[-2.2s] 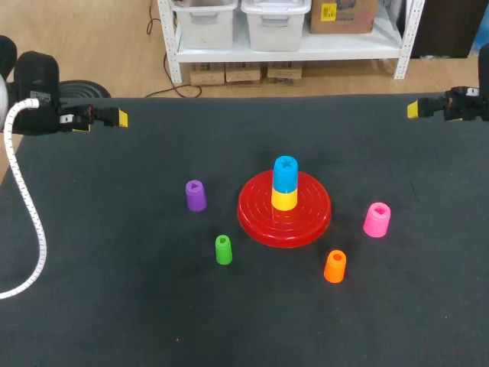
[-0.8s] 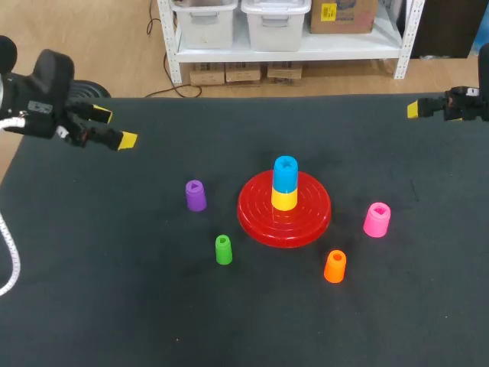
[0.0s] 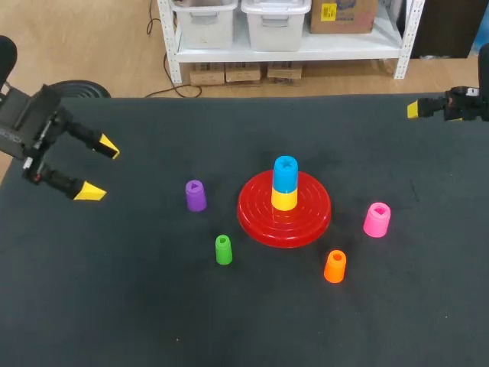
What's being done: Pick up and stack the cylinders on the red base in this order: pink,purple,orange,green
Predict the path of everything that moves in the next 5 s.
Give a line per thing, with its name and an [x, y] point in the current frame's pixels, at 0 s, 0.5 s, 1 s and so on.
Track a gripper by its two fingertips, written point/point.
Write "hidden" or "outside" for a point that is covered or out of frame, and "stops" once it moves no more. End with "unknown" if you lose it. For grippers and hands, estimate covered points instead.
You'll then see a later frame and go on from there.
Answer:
left gripper: [105, 193]/[118, 154] [111, 200]/[123, 159] [118, 204]/[127, 162] stops
right gripper: [408, 112]/[445, 116] [408, 112]/[445, 116] [408, 112]/[445, 116] [408, 117]/[446, 118] [408, 132]/[444, 126] [405, 151]/[434, 141] [394, 179]/[421, 162] [384, 206]/[408, 182] [375, 225]/[399, 196] [368, 231]/[394, 200] [363, 233]/[394, 200]

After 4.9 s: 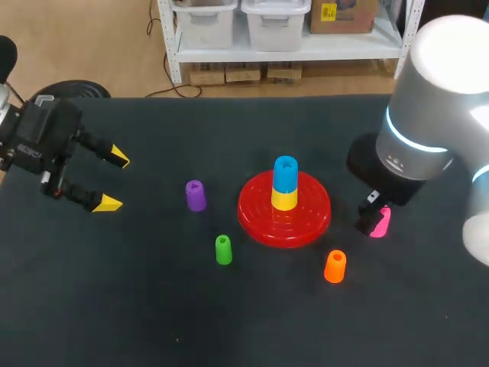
pink cylinder: [377, 220] [377, 220] [377, 220] [377, 220] [377, 220] [377, 214] [379, 183] [362, 153] [323, 158] [299, 160] [290, 155]
right gripper: [363, 232]/[393, 200] [363, 235]/[396, 201] [363, 236]/[398, 203] [364, 234]/[398, 206] [367, 230]/[394, 210] [370, 219]/[391, 206] [371, 187]/[391, 174] [357, 161]/[372, 147] [319, 168]/[331, 152] [295, 169]/[305, 152] [287, 163]/[294, 147]

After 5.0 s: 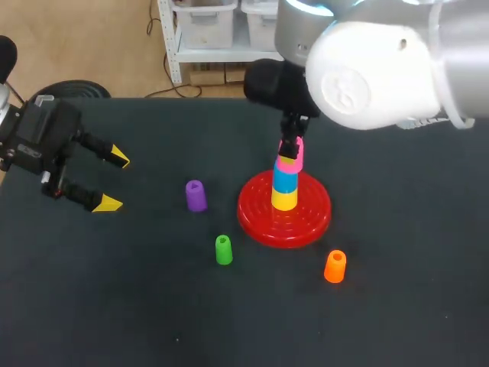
right gripper: [287, 163]/[294, 147] [286, 161]/[294, 145] [286, 161]/[293, 145] [285, 162]/[292, 146] [284, 164]/[291, 148] [284, 165]/[291, 149] [285, 166]/[292, 150] [285, 168]/[292, 152] [285, 170]/[292, 154] [285, 171]/[293, 153] [287, 178]/[299, 151]

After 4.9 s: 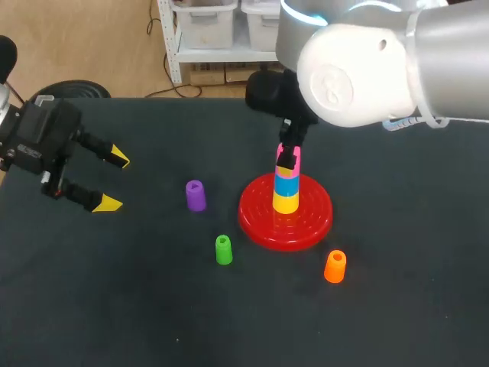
right gripper: [283, 174]/[295, 148] [301, 193]/[315, 163] [319, 212]/[336, 178] [337, 230]/[356, 193] [327, 228]/[346, 189] [303, 197]/[317, 159] [264, 171]/[280, 136] [261, 171]/[280, 137] [242, 174]/[253, 138] [213, 182]/[209, 143] [200, 191]/[190, 150]

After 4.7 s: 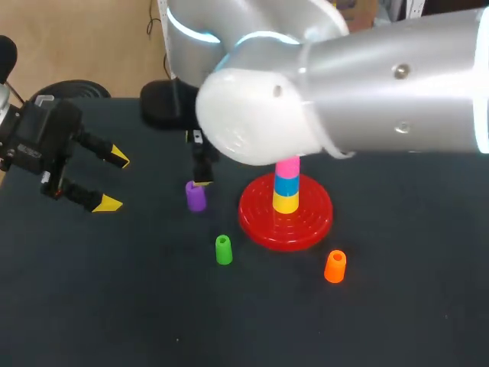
right gripper: [201, 185]/[192, 144] [199, 195]/[189, 154] [197, 205]/[186, 164] [199, 204]/[186, 166] [201, 204]/[187, 168] [200, 206]/[186, 171] [199, 210]/[185, 175] [198, 212]/[184, 179] [197, 209]/[185, 183] [195, 203]/[188, 190] [197, 198]/[190, 185]

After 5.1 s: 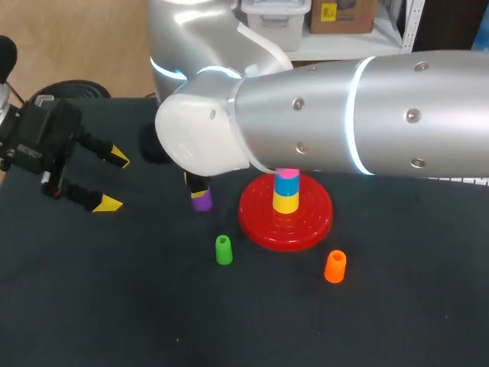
purple cylinder: [201, 196] [205, 166] [213, 136] [236, 115] [261, 110] [282, 127] [289, 136] [291, 142] [291, 139] stops
right gripper: [197, 197]/[190, 184] [201, 167]/[195, 155] [208, 138]/[202, 126] [232, 113]/[227, 101] [257, 105]/[253, 93] [277, 122]/[275, 109] [284, 131]/[283, 118] [287, 137]/[286, 123] [286, 134]/[285, 121] stops

